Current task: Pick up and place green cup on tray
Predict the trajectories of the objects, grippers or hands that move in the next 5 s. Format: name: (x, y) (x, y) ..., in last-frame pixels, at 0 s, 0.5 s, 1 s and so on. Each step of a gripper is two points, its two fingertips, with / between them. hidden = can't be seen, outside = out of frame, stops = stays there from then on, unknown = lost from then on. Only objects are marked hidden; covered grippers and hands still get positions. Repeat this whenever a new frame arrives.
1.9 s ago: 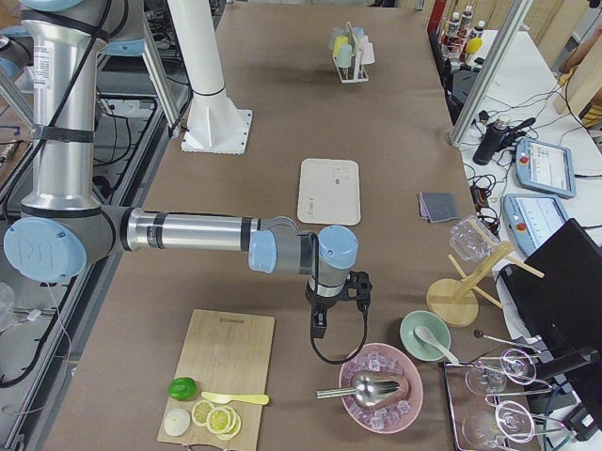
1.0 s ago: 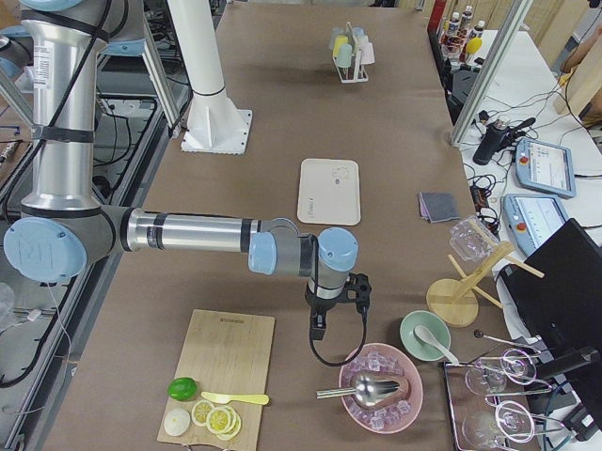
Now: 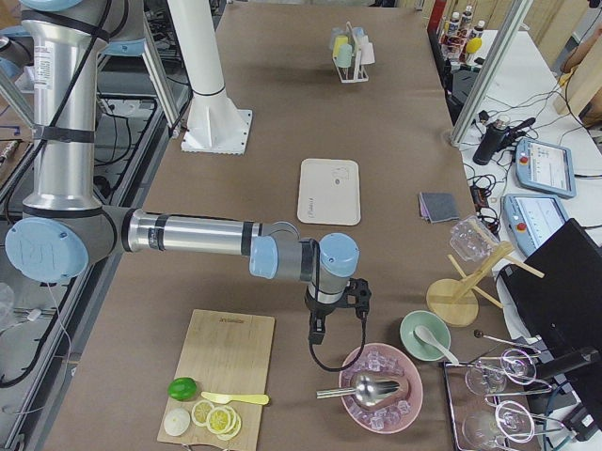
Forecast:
robot's left gripper: outside outside outside outside outside outside/(324, 10) (326, 24)/(312, 36) (324, 42)/(307, 53) (325, 49)/(310, 56) (327, 54)/(313, 56) (333, 58)/(320, 55)
robot's right gripper: (314, 306)/(313, 338) (315, 308)/(314, 340) (314, 310)/(313, 342) (316, 300)/(317, 332) (324, 276)/(326, 307) (322, 244)/(324, 275) (328, 236)/(331, 263) (341, 224)/(341, 249) (337, 199)/(337, 221) (339, 206)/(341, 223) (339, 210)/(340, 228)

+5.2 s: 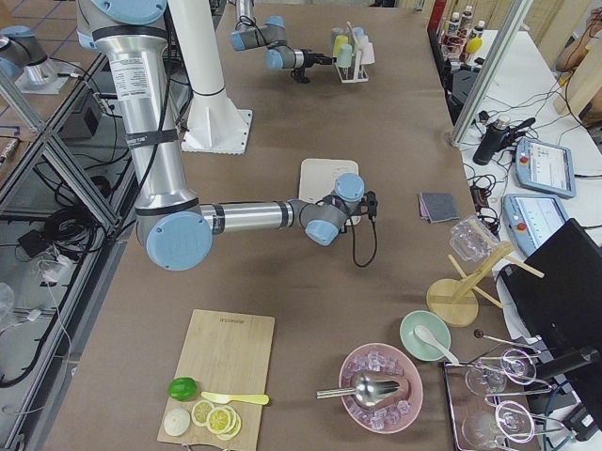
cream tray: (329, 191) (328, 189) (327, 185) (336, 161) (343, 138) (337, 128) (332, 124) (330, 127) stops
robot's left gripper: (335, 60)/(324, 56) (341, 61)/(329, 55) (344, 60)/(333, 53) (346, 62)/(334, 55) (349, 59)/(338, 52) (352, 57)/(340, 50) (353, 57)/(341, 50) (354, 56)/(343, 50) (355, 56)/(345, 50) (356, 54)/(347, 49) (355, 51)/(346, 46)
robot's right gripper: (338, 212)/(339, 229) (337, 216)/(337, 226) (337, 219)/(337, 220) (347, 199)/(347, 200) (351, 166)/(351, 166) (341, 150)/(341, 150) (337, 150)/(337, 151) (335, 153)/(335, 154) (335, 154)/(335, 157) (349, 149)/(348, 168) (367, 176)/(368, 200)

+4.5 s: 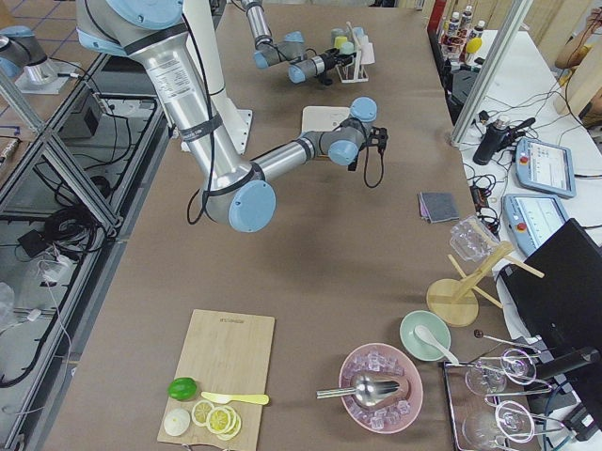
green cup: (345, 52) (342, 48) (339, 45) (338, 40) (336, 34) (335, 29) (335, 24) (331, 39) (321, 59) (309, 76) (312, 82)
robot's left gripper: (356, 54)/(347, 49) (355, 50)/(346, 46) (351, 46)/(343, 42) (344, 48)/(336, 44) (343, 44)/(335, 40) (344, 32)/(336, 29) (345, 23)/(337, 24) (342, 35)/(333, 42) (331, 61)/(322, 72) (319, 79)/(309, 89) (322, 83)/(311, 94)
robot's right gripper: (351, 150)/(349, 169) (368, 180)/(369, 205) (352, 240)/(355, 268) (339, 271)/(345, 302) (315, 282)/(318, 315) (310, 292)/(311, 325) (313, 295)/(315, 328) (313, 302)/(315, 335) (312, 304)/(312, 338) stops

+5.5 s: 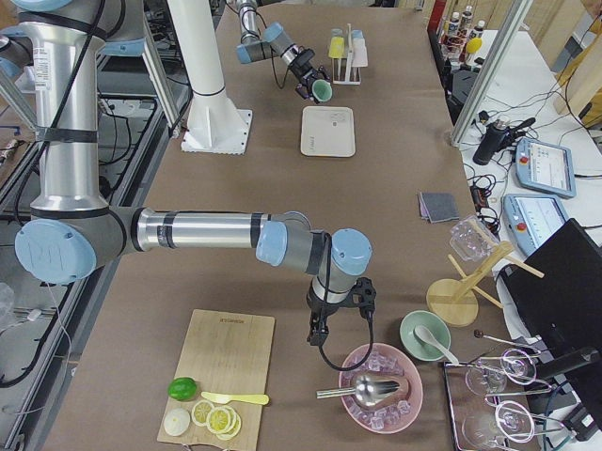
green cup: (320, 89) (321, 101) (322, 108) (323, 114) (323, 116) (323, 118) stops
robot's left gripper: (331, 94)/(319, 104) (331, 104)/(319, 113) (333, 119)/(321, 126) (332, 123)/(321, 129) (332, 124)/(321, 131) (332, 125)/(321, 132) (332, 125)/(321, 132) (333, 123)/(318, 131) (334, 120)/(318, 129) (333, 116)/(317, 124) (334, 108)/(318, 116)

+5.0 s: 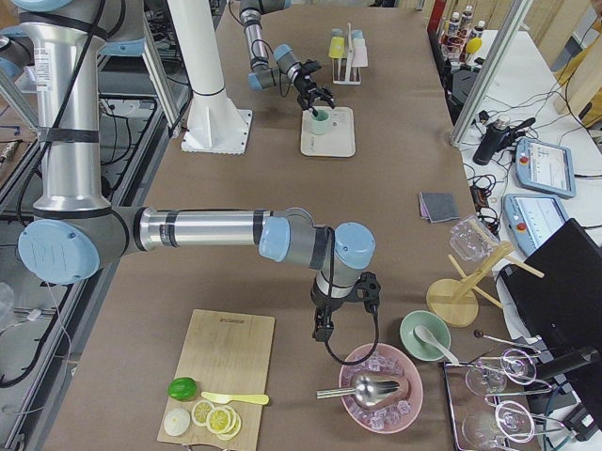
robot's left gripper: (334, 109)/(318, 117) (347, 98)/(331, 106) (376, 87)/(359, 96) (396, 71)/(379, 79) (402, 52)/(389, 59) (380, 45)/(370, 52) (374, 32)/(363, 38) (372, 5)/(363, 13) outside outside outside
robot's right gripper: (315, 302)/(317, 335) (315, 302)/(317, 335) (315, 302)/(317, 335) (316, 301)/(318, 334) (320, 298)/(322, 331) (324, 296)/(326, 329) stops

